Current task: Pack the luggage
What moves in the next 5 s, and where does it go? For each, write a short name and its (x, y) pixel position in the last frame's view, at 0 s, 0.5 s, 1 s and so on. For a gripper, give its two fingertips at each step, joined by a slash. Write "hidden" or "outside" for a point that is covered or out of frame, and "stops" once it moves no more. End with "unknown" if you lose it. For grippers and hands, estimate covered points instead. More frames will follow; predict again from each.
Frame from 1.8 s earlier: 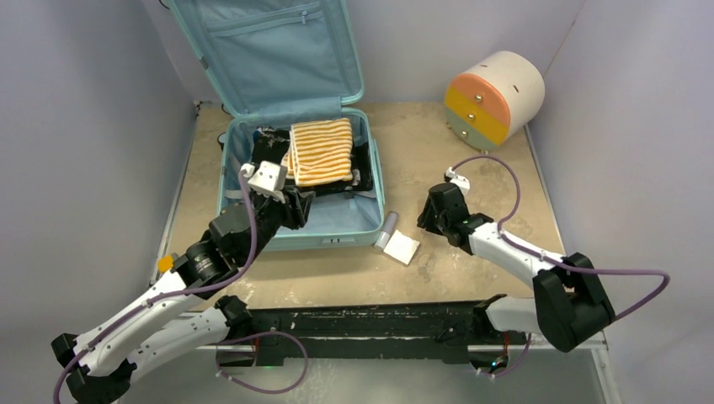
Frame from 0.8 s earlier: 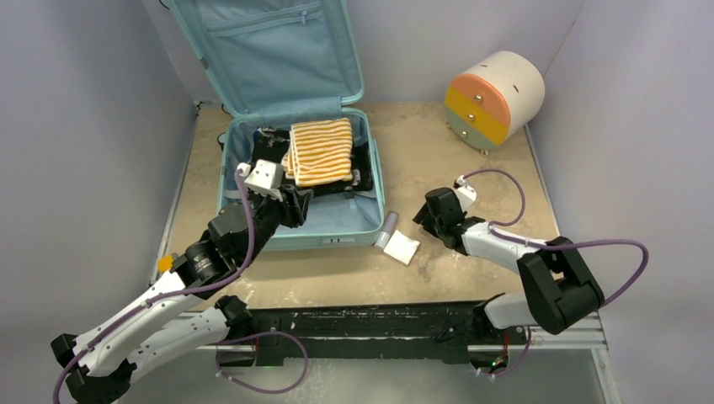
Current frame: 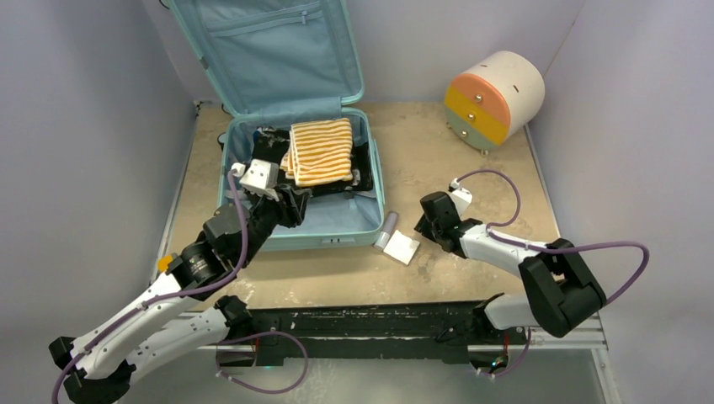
clear bottle with gold cap: hidden hidden (436, 219) (430, 218) (416, 224) (409, 238) (406, 240) (405, 241) (405, 242) (402, 245) hidden
robot's left gripper: (293, 184)/(309, 188) (293, 184)/(308, 188) (291, 183)/(307, 188) (289, 184)/(305, 188) (343, 204)/(353, 222) (376, 224)/(371, 260) (393, 211)/(384, 246) (402, 226)/(389, 255) (412, 234)/(405, 250) (411, 237)/(405, 251) (396, 227)/(396, 242)
robot's right gripper: (420, 224)/(431, 230) (428, 231)/(439, 236) (431, 231)/(441, 235) (426, 233)/(437, 236) (421, 234)/(431, 231) (421, 259)/(427, 251) (417, 261)/(423, 254) (417, 261)/(423, 254) (417, 262)/(423, 255) (415, 263)/(422, 254) (416, 249)/(438, 229)

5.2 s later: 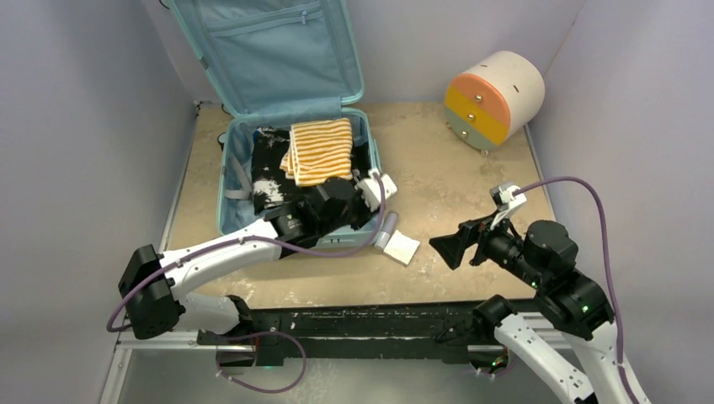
lavender tube with white cap: (386, 230) (386, 230) (386, 230) (386, 230) (386, 230) (386, 230) (386, 230) (386, 230) (386, 230) (389, 229) (409, 222)
robot's left gripper: (368, 195)/(376, 207) (331, 189)/(344, 192) (329, 212)/(341, 210) (333, 223)/(345, 220) (325, 227)/(350, 222) (333, 199)/(361, 199) (303, 182)/(330, 197) (298, 184)/(327, 195) stops
robot's right gripper: (431, 237)/(458, 223) (433, 228)/(462, 225) (425, 232)/(453, 233) (424, 234)/(450, 236) (423, 235)/(450, 238) (417, 229)/(445, 233) (398, 214)/(419, 221) (388, 210)/(405, 217) (386, 213)/(397, 217) (392, 209)/(400, 212) (410, 197)/(419, 200)

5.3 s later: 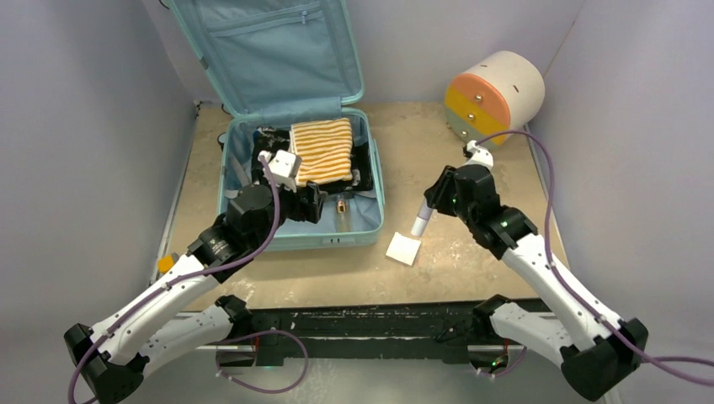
lavender tube with white cap: (423, 218) (412, 209) (395, 209) (387, 209) (367, 205) (321, 205) (308, 214) (320, 218) stops
robot's left gripper: (296, 182)/(325, 192) (309, 177)/(335, 193) (369, 188)/(380, 214) (387, 192)/(393, 212) (391, 201)/(394, 208) (318, 192)/(328, 198) (306, 205)/(316, 209) (317, 220)/(327, 221) (313, 225)/(334, 227) (298, 172)/(328, 178) (277, 181)/(309, 185)
robot's right gripper: (428, 191)/(438, 194) (420, 181)/(430, 181) (397, 181)/(403, 178) (390, 182)/(395, 179) (386, 188)/(396, 179) (408, 200)/(429, 195) (403, 222)/(426, 221) (403, 229)/(426, 230) (402, 231)/(425, 233) (403, 237)/(429, 241) (400, 238)/(427, 246)

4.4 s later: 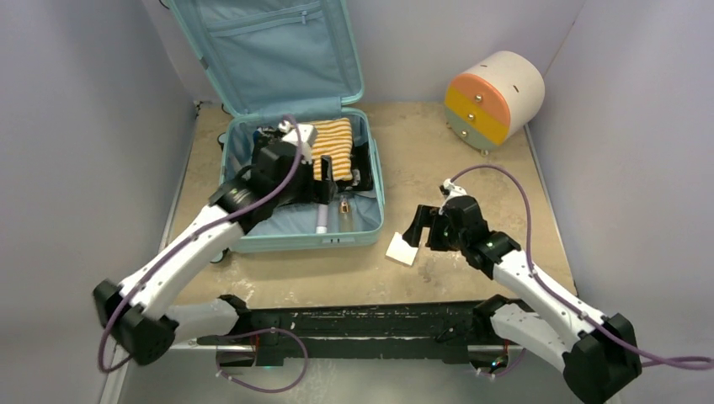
flat white square box: (403, 249) (403, 249) (403, 249) (407, 253) (411, 258) (416, 262) (422, 266) (421, 266) (422, 267) (408, 226) (344, 185)
robot's left gripper: (306, 182)/(335, 187) (281, 182)/(312, 186) (272, 179)/(304, 182) (271, 179)/(303, 182) (271, 178)/(303, 182) (272, 179)/(304, 182) (271, 178)/(303, 182) (273, 179)/(304, 183) (273, 179)/(304, 183) (261, 178)/(293, 179) (214, 184)/(245, 176)
robot's right gripper: (404, 236)/(429, 238) (402, 236)/(429, 245) (393, 235)/(420, 244) (391, 234)/(418, 242) (396, 240)/(422, 245) (410, 252)/(438, 257) (407, 255)/(439, 261) (407, 261)/(438, 270) (411, 264)/(434, 271) (413, 243)/(439, 249) (335, 181)/(363, 175)

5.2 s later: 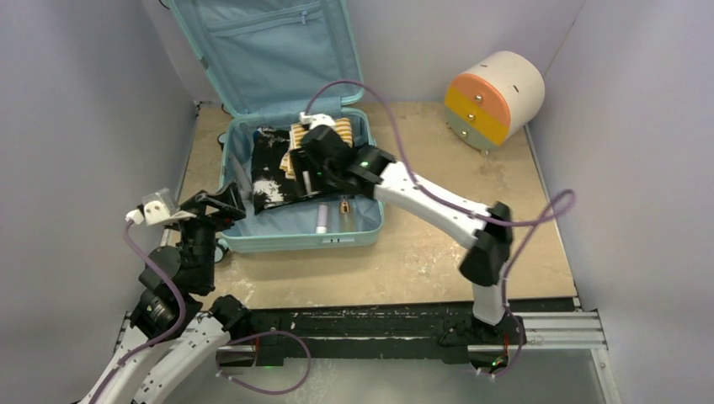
flat white square box: (306, 180) (274, 218) (273, 225) stops
robot's left gripper: (203, 188)/(233, 177) (184, 194)/(211, 179) (187, 193)/(215, 177) (192, 191)/(221, 176) (239, 178)/(271, 173) (272, 178)/(303, 180) stops
robot's right gripper: (298, 185)/(325, 177) (260, 220)/(284, 211) (260, 230)/(283, 222) (253, 220)/(283, 210) (358, 71)/(387, 67) (359, 61)/(380, 55) (353, 38)/(373, 28) (335, 46)/(355, 38) (343, 33)/(359, 28) (344, 36)/(353, 33) (343, 37)/(355, 34)

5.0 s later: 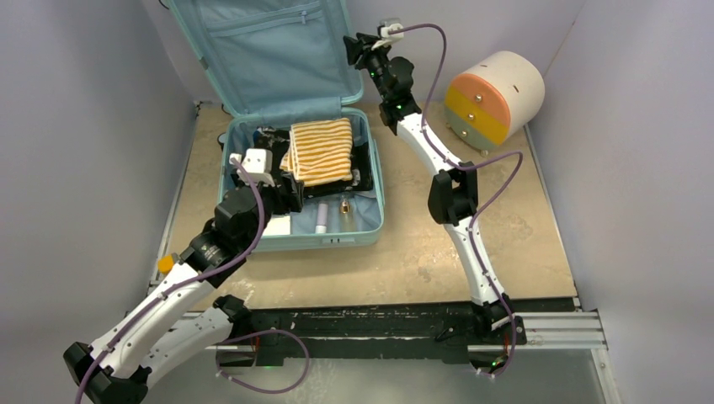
light blue suitcase: (288, 125) (287, 125) (286, 124) (284, 124) (284, 124) (283, 124) (282, 124) (282, 124) (282, 125) (285, 146) (289, 157)
robot's left gripper: (271, 178)/(300, 180) (270, 179)/(299, 181) (262, 178)/(292, 177) (253, 139)/(287, 127) (211, 77)/(218, 54) (206, 44)/(197, 25) (213, 26)/(201, 7) (212, 14)/(208, 7) (215, 29)/(214, 28) (247, 105)/(247, 104) (274, 172)/(274, 172)
robot's right gripper: (344, 37)/(354, 34) (350, 38)/(351, 38) (351, 46)/(351, 46) (350, 54)/(350, 54) (350, 55)/(350, 55) (351, 60)/(351, 60) (352, 62)/(352, 62) (353, 64)/(353, 64) (343, 92)/(370, 77) (384, 121)/(412, 111) (401, 177)/(427, 174)

